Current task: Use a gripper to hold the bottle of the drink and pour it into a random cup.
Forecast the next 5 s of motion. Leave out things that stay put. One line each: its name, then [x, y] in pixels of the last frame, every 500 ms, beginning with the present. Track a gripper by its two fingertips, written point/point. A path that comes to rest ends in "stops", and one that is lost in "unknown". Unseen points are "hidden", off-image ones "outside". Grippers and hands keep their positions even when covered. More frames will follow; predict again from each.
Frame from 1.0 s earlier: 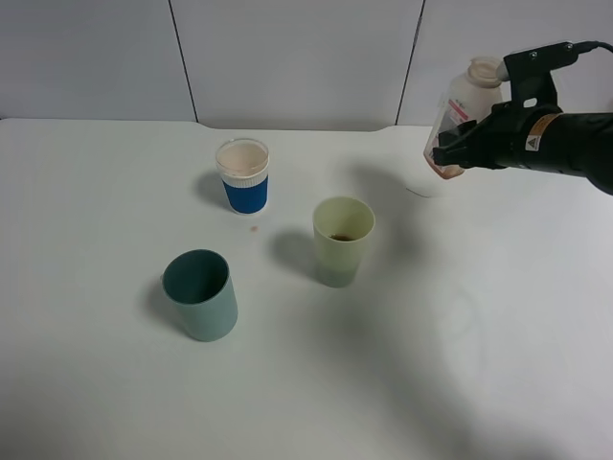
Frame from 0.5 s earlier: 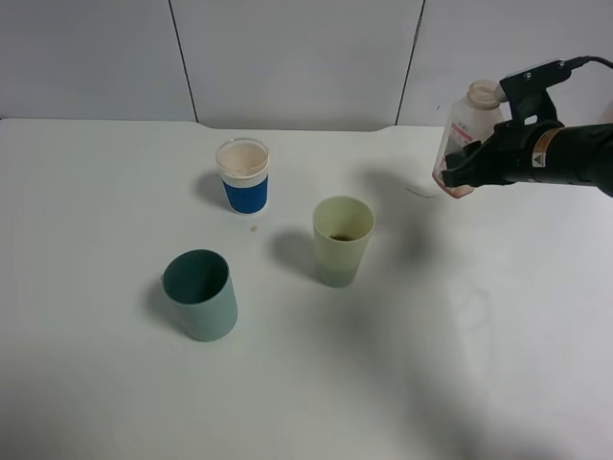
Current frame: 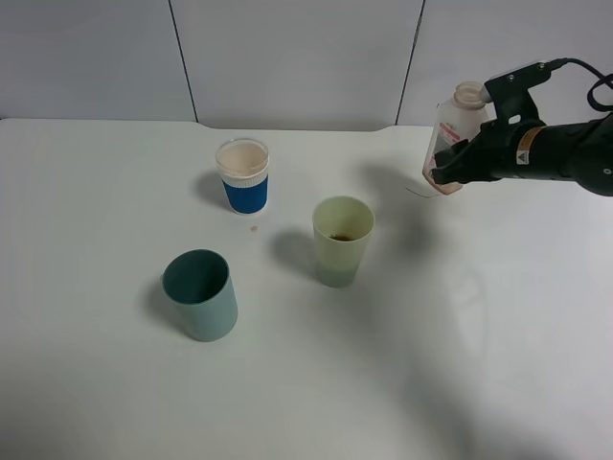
clear plastic drink bottle: [456, 138] [448, 151] [447, 159] stops
black gripper: [435, 176]/[438, 156] [428, 188]/[431, 168] [426, 193]/[429, 174] [424, 196]/[425, 178] [433, 210]/[417, 191] [448, 172]/[429, 151] outside outside outside outside outside

